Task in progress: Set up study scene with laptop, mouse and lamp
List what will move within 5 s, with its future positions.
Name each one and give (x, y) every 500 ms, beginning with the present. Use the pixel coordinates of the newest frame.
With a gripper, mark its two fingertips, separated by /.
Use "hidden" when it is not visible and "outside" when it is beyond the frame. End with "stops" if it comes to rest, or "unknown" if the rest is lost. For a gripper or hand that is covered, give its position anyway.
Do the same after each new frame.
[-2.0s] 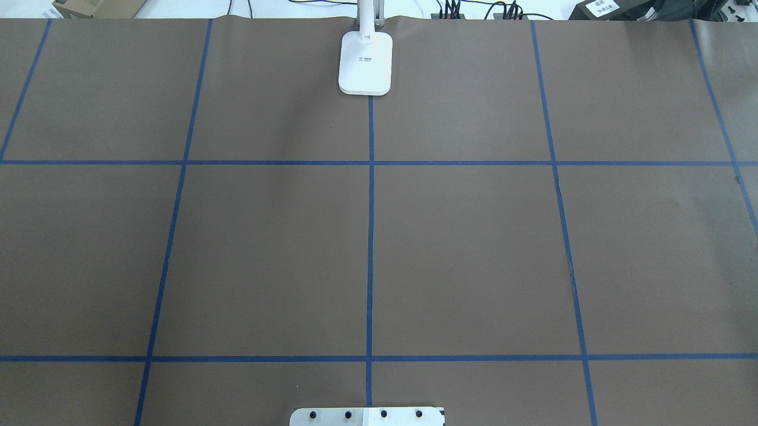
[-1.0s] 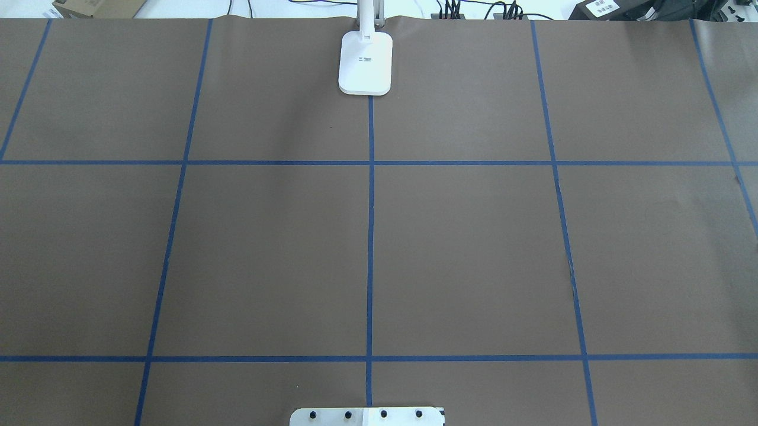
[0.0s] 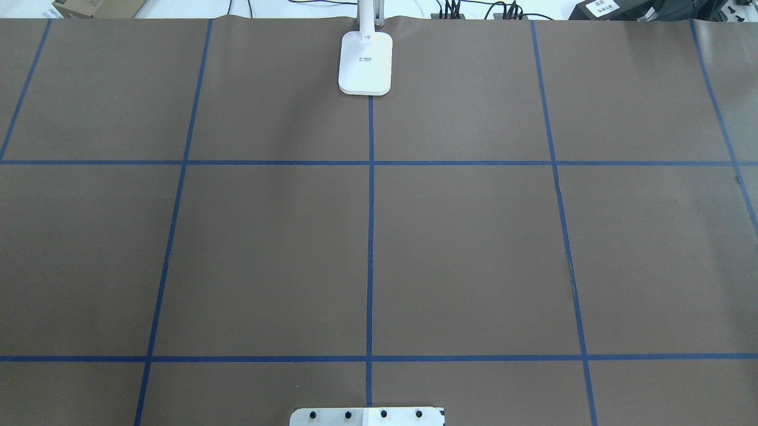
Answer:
grey laptop: hidden hidden hidden hidden (16, 147) (84, 109) (164, 92) (227, 117) (264, 149) (282, 164) (295, 166)
robot's left gripper: outside outside outside outside outside outside (72, 13)/(73, 11) (161, 46)/(161, 44) (209, 86)/(209, 84) (243, 106)/(243, 103) (266, 97)/(266, 95)

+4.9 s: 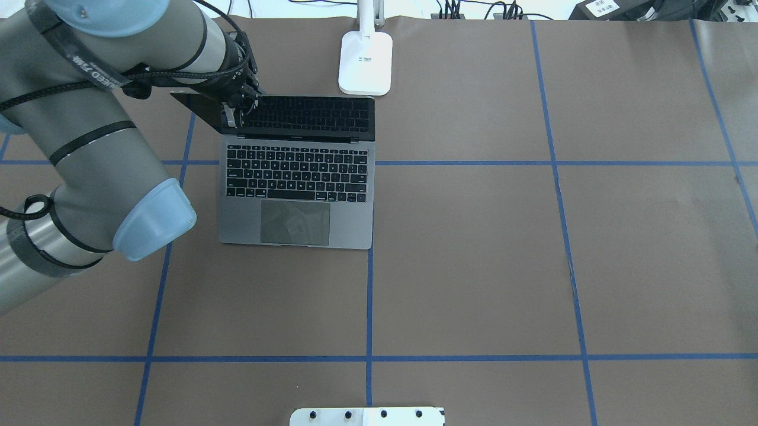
grey laptop: (293, 168) (308, 155) (315, 145) (312, 142) stops
robot's left gripper: (262, 99)/(262, 97) (285, 88)/(285, 86) (294, 83)/(294, 81) (294, 82)/(294, 80) (291, 81)/(291, 80) (290, 89)/(290, 73) (287, 94)/(289, 43) (249, 109)/(262, 54) (167, 141)/(201, 93) (69, 174)/(118, 139) outside

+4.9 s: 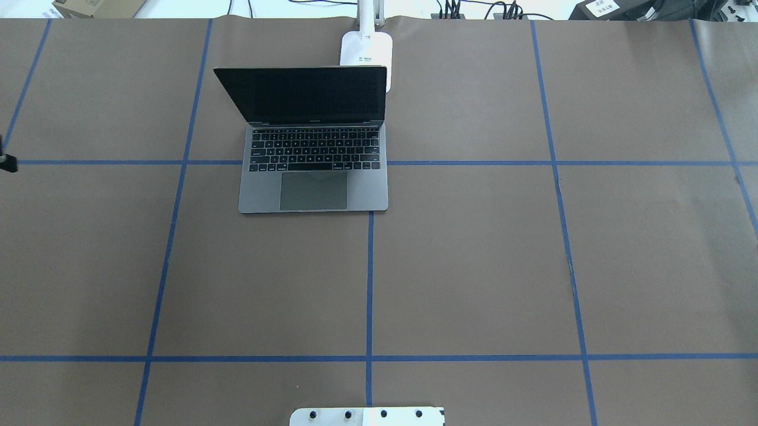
robot's left gripper: outside/(19, 166) outside outside outside outside stops

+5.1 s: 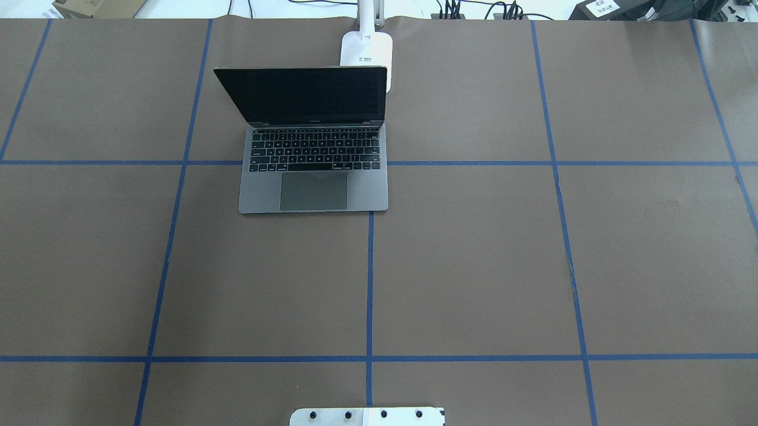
robot's right gripper: outside outside outside outside outside outside outside outside outside outside (755, 226)/(755, 226)

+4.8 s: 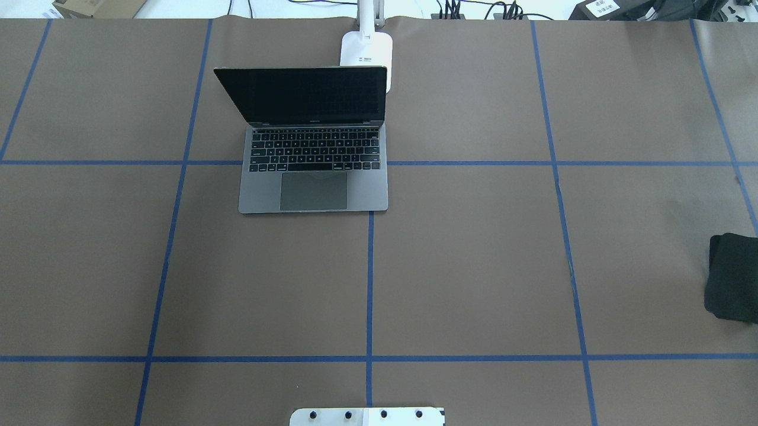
black mouse pad: (739, 278) (686, 220) (633, 171) (566, 154) (511, 167) (499, 168) (497, 166) (488, 166) (466, 170) (448, 175) (445, 176)
robot's right gripper: outside (727, 198)/(727, 198) (671, 154)/(671, 155) (599, 140)/(599, 141) (530, 148)/(530, 148) (510, 145)/(510, 145) (510, 135)/(511, 136) (494, 127)/(494, 127) (465, 138)/(465, 138) (444, 145)/(444, 146) (446, 146)/(446, 148)

